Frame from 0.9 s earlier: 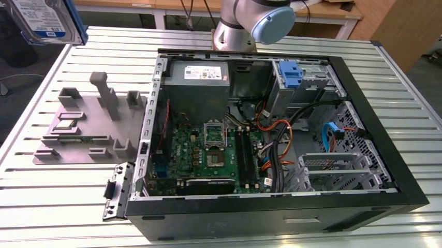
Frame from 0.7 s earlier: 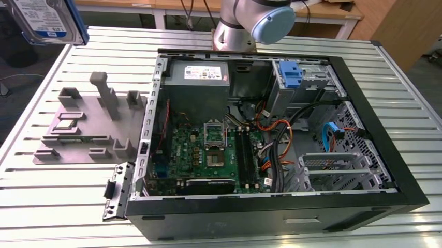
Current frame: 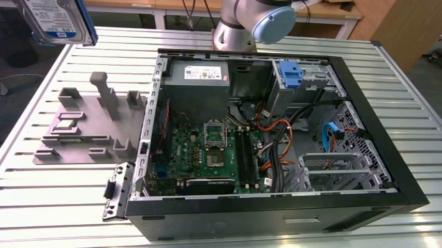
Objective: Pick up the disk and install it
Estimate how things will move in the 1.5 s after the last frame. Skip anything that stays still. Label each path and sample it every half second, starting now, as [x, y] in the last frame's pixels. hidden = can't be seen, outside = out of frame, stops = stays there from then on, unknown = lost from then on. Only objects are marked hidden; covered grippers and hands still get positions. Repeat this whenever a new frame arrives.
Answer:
hard disk in blue caddy: [55, 16] [63, 16] [71, 16] [78, 16]

